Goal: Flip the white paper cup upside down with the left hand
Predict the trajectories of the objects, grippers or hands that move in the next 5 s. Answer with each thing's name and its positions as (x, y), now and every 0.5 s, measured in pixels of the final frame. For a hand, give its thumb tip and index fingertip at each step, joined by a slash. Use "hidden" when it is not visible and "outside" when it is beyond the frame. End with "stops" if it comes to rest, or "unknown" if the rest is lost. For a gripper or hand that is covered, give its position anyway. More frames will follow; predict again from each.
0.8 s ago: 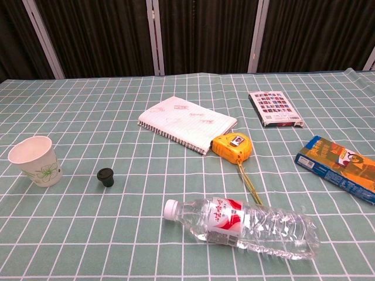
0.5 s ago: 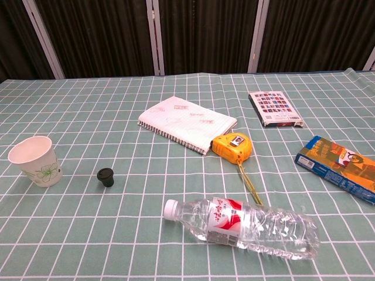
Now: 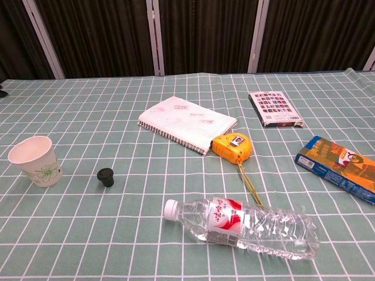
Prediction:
white paper cup with flower print: (37, 162) (37, 162) (38, 161) (40, 151) (45, 147) (52, 156) (54, 154) (54, 155) (52, 156) (59, 128) (94, 141)
left robot hand: (0, 146)/(8, 94) (17, 169)/(67, 127) (25, 175)/(76, 144) (30, 163)/(55, 135) (37, 156)/(50, 132) (39, 165)/(62, 107) (32, 170)/(79, 113) (46, 181)/(93, 135) (47, 172)/(67, 147) (67, 136)/(70, 105) (93, 142)/(94, 114)

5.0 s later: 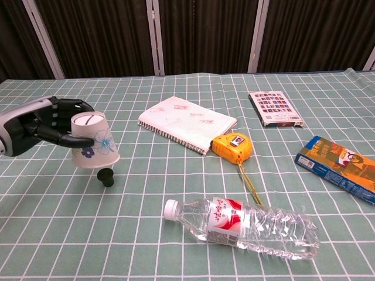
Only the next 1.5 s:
white paper cup with flower print: (94, 141) (100, 153) (111, 167) (111, 167)
left robot hand: (93, 142)/(94, 114) (100, 155)/(101, 126) (101, 169)/(109, 114) (47, 146)/(62, 70)

